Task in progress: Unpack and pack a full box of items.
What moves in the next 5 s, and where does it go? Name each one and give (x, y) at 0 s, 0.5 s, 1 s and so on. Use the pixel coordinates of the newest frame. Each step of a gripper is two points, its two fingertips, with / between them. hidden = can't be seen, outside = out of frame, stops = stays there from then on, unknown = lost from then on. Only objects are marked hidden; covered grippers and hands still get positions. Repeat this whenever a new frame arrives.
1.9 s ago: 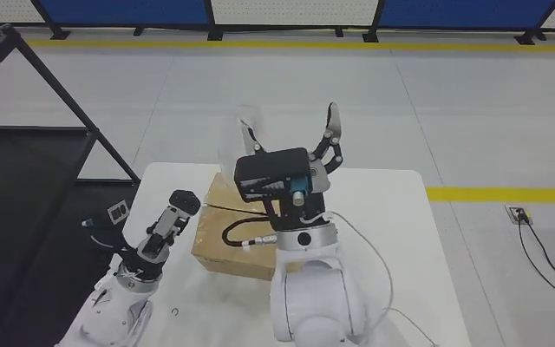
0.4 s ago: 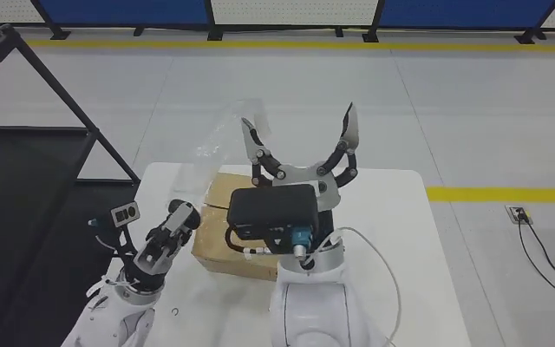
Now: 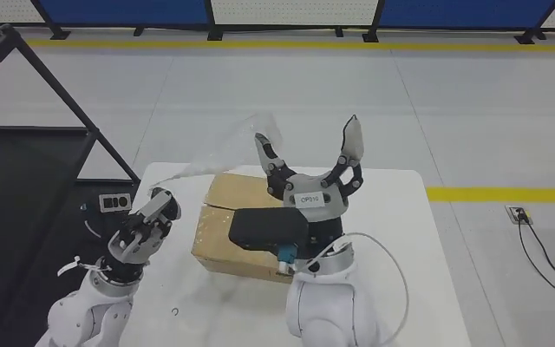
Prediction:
clear tape strip: (222, 154) (225, 154) (175, 181) (197, 189) (182, 158) (221, 154) (248, 167) (263, 175) (271, 175) (271, 176) (269, 172)
robot's left gripper: (170, 190)/(169, 190) (167, 188)/(167, 188) (183, 188)/(183, 188) (198, 208)/(199, 208) (172, 150)/(172, 150) (223, 151)/(223, 150) (240, 165)/(240, 165) (251, 174)/(251, 174) stops
robot's right gripper: (251, 141)/(357, 120) (280, 140)/(370, 124) (303, 147)/(382, 131) (316, 160)/(393, 150) (300, 179)/(366, 163) (267, 209)/(321, 179) (258, 204)/(306, 181) (259, 207)/(300, 184) (264, 199)/(293, 183) (279, 185)/(281, 184) (280, 181)/(280, 181)

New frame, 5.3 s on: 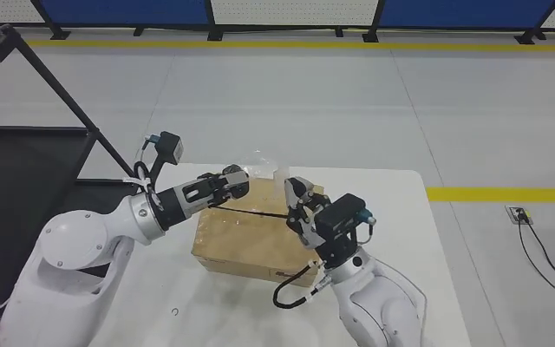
clear tape strip: (265, 167) (266, 168) (258, 173) (250, 177) (245, 184) (243, 195) (241, 206) (243, 202) (258, 191) (276, 187) (284, 190)
robot's left gripper: (249, 174)/(249, 174) (240, 175)/(240, 175) (226, 182)/(226, 181) (220, 190)/(220, 190) (211, 185)/(210, 184) (205, 178)/(205, 178) (212, 195)/(212, 195) (230, 198)/(230, 198) (246, 185)/(246, 185) (267, 181)/(267, 180) (274, 188)/(275, 188)
robot's right gripper: (281, 181)/(282, 181) (294, 176)/(294, 176) (299, 179)/(299, 179) (296, 181)/(297, 180) (269, 209)/(327, 176) (276, 215)/(335, 181) (293, 205)/(355, 179) (325, 204)/(386, 187) (294, 265)/(337, 223) (274, 266)/(317, 220) (269, 245)/(311, 208)

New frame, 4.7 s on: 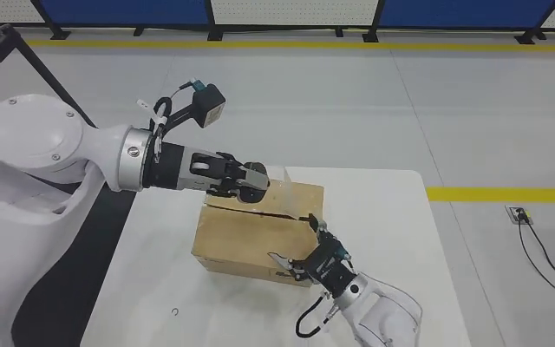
clear tape strip: (283, 187) (284, 192) (277, 195) (270, 199) (263, 202) (263, 209) (263, 210) (262, 212) (260, 214) stops
robot's left gripper: (272, 183)/(272, 183) (274, 192)/(274, 192) (265, 191)/(266, 191) (252, 188)/(252, 188) (230, 193)/(230, 193) (227, 196)/(227, 195) (211, 209)/(212, 208) (211, 217)/(211, 216) stops
robot's right gripper: (266, 261)/(311, 215) (272, 240)/(307, 208) (276, 229)/(304, 205) (293, 212)/(293, 211) (301, 214)/(301, 214) (302, 213)/(302, 213) (310, 217)/(310, 217) (307, 218)/(307, 217) (302, 218)/(302, 217) (298, 220)/(298, 220) (298, 224)/(298, 224)

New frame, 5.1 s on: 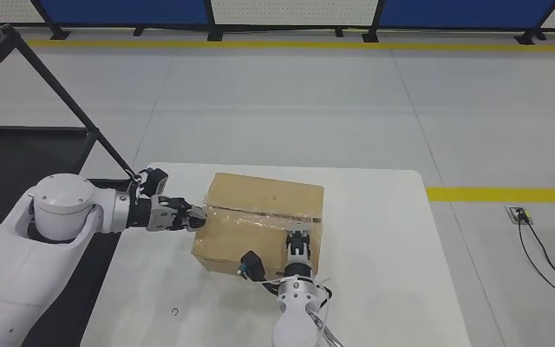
robot's left gripper: (208, 215)/(208, 215) (207, 211)/(207, 211) (211, 212)/(211, 212) (213, 210)/(214, 210) (212, 210)/(212, 209) (212, 212)/(212, 212) (209, 213)/(209, 212) (203, 210)/(204, 207) (197, 207)/(199, 203) (184, 198)/(185, 188) (205, 202)/(206, 202)

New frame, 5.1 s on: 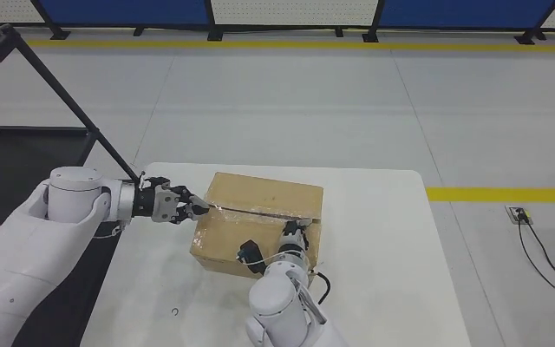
robot's left gripper: (210, 207)/(210, 206) (219, 208)/(219, 207) (221, 209)/(221, 209) (221, 206)/(222, 206) (221, 196)/(221, 196) (224, 203)/(225, 203) (228, 205)/(228, 205) (228, 207)/(228, 207) (228, 207)/(228, 206) (228, 207)/(228, 206) (225, 200)/(225, 200)
robot's right gripper: (300, 222)/(299, 221) (299, 221)/(298, 221) (300, 221)/(299, 221) (303, 230)/(297, 213) (302, 230)/(296, 214) (302, 229)/(297, 215) (301, 229)/(296, 215) (305, 233)/(297, 212) (307, 234)/(298, 209) (307, 244)/(289, 200) (299, 223)/(293, 200)

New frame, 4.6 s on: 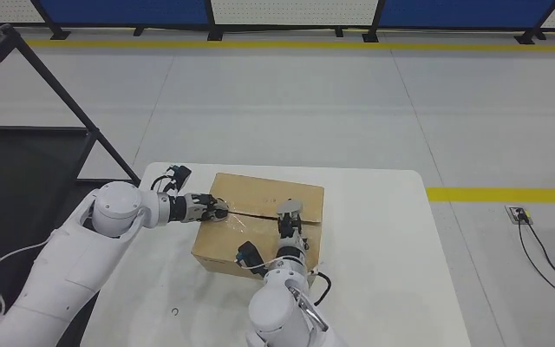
clear tape strip: (259, 212) (259, 209) (257, 204) (255, 197) (254, 189) (250, 181) (243, 175) (236, 169) (238, 169) (241, 172) (244, 183)
robot's left gripper: (228, 206)/(229, 206) (223, 198)/(223, 198) (214, 190)/(214, 189) (200, 188)/(200, 188) (170, 183)/(170, 183) (176, 204)/(153, 163) (181, 193)/(161, 162) (185, 194)/(166, 166) (194, 195)/(180, 173) (206, 190)/(200, 179) (207, 188)/(207, 188)
robot's right gripper: (305, 242)/(287, 199) (298, 216)/(295, 203) (282, 202)/(282, 202) (267, 204)/(267, 204) (257, 186)/(257, 185) (262, 182)/(262, 182) (261, 166)/(261, 166) (258, 156)/(259, 155) (274, 152)/(274, 152) (278, 148)/(279, 148) (283, 150)/(283, 150)

